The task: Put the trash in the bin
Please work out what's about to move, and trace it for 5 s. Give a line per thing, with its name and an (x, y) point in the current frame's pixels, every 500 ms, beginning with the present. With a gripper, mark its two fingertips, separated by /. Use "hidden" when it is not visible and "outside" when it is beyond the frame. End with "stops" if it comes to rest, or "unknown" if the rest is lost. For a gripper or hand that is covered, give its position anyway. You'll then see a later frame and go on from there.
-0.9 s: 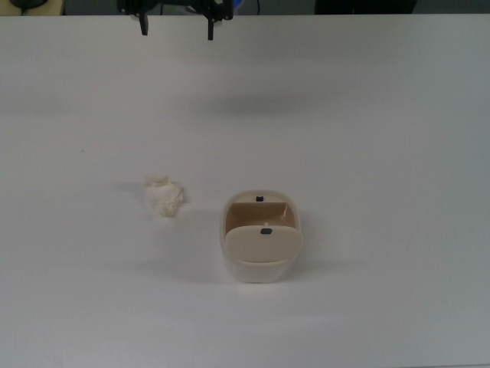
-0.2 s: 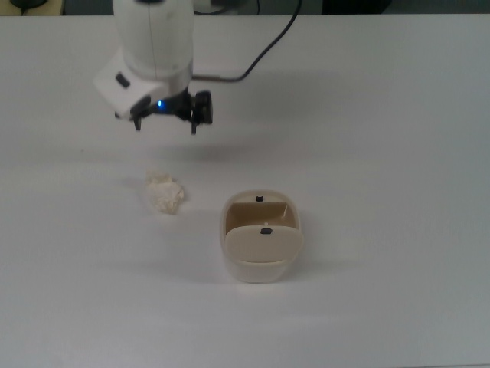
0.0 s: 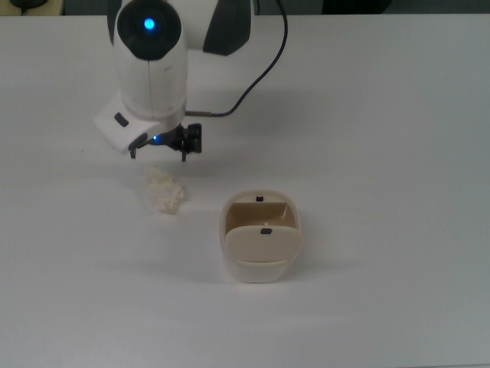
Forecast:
crumpled white tissue: (165, 192) (164, 191) (160, 173) (174, 172) (232, 199) hidden hidden hidden hidden hidden hidden
gripper: (137, 155)/(185, 158) (146, 182)/(169, 182) (154, 182)/(155, 182) (161, 173)/(162, 173) (219, 195)/(219, 195) (243, 217)/(257, 214) (205, 176)/(248, 170) (151, 86)/(208, 86) (122, 61)/(181, 64) (128, 64)/(187, 66) (115, 33)/(175, 37)

